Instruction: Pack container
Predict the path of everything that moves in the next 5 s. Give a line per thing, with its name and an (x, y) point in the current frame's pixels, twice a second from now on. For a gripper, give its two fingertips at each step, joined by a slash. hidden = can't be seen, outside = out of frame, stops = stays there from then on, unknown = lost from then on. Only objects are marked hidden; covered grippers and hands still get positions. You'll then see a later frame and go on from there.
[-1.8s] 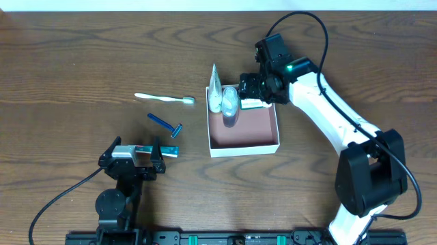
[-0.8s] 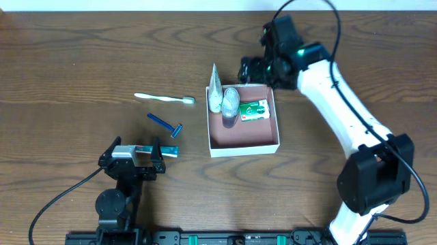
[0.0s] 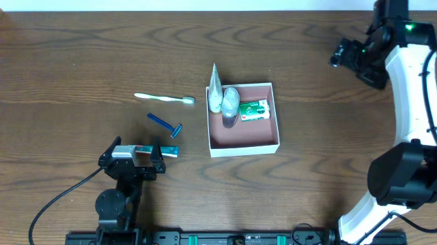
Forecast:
robot's left gripper: (120, 138)/(156, 138) (120, 138)/(156, 138) (120, 138)/(156, 138) (120, 138)/(156, 138) (120, 138)/(156, 138) (127, 133)/(163, 137) (148, 134)/(177, 142) (141, 106)/(174, 110) (151, 93)/(183, 100) (142, 92)/(176, 98) (135, 104)/(170, 107)
robot's right gripper: (334, 63)/(364, 80) (341, 73)/(376, 83) (341, 78)/(376, 86) stops

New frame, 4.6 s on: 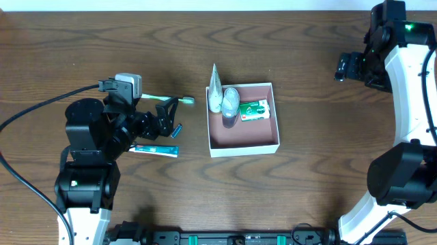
teal toothpaste tube: (153, 150) (153, 150) (153, 150) (153, 150) (153, 150) (153, 150) (154, 149) (157, 146) (160, 145) stops
robot's left gripper: (141, 92)/(175, 99) (133, 110)/(168, 110) (133, 121)/(167, 117) (118, 121)/(147, 101) (125, 140)/(149, 116) (139, 154)/(155, 127) (148, 154)/(160, 131) (153, 149)/(157, 142) (155, 135)/(161, 130) (142, 129)/(150, 125) (148, 143)/(158, 137)

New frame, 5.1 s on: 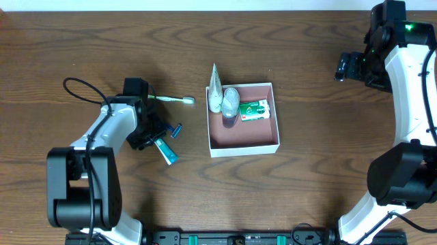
teal toothpaste tube: (160, 144) (160, 144) (160, 144) hidden hidden hidden (247, 131) stops
robot's left gripper: (149, 143)/(159, 137) (152, 141)/(157, 138) (155, 139)/(159, 137) (172, 114)/(178, 114) (227, 108)/(233, 111) (245, 110)/(250, 117) (242, 103)/(254, 121) (133, 110)/(169, 108) (130, 113)/(162, 97) (151, 126)/(173, 106) (158, 131)/(177, 110)

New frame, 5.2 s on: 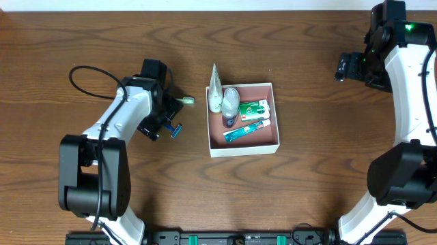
blue razor: (165, 125) (165, 125) (166, 122) (167, 118) hidden hidden hidden hidden hidden hidden (245, 140)
robot's left gripper: (157, 134)/(174, 113) (160, 138)/(176, 119) (167, 126)/(169, 124) (168, 125)/(169, 124) (161, 93)/(162, 92) (214, 101)/(215, 101) (255, 119)/(256, 120) (248, 121)/(248, 122) (240, 108)/(249, 139) (241, 86)/(263, 117) (172, 63)/(214, 73)

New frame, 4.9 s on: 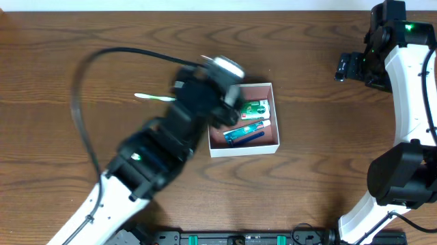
robot's left gripper: (202, 67)/(241, 89) (130, 71)/(162, 53) (159, 99)/(181, 76) (165, 96)/(186, 72) (153, 100)/(173, 75) (157, 113)/(177, 91) (157, 109)/(178, 89) (160, 110)/(181, 90) (159, 115)/(181, 96) (160, 121)/(182, 102) (164, 119)/(177, 110)

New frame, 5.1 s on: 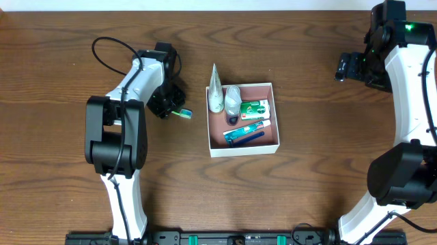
white and green toothbrush: (164, 107) (165, 105) (166, 94) (159, 68) (189, 80) (232, 112) (251, 128) (247, 126) (243, 134) stops
robot's left gripper: (166, 118)/(175, 111) (170, 114)/(172, 112) (171, 105)/(173, 104) (161, 74)/(163, 73) (186, 78)/(189, 78) (224, 128)/(226, 130) (245, 134)/(247, 136) (241, 127)/(243, 129) (228, 113)/(241, 133) (226, 110)/(245, 133) (127, 97)/(178, 105)

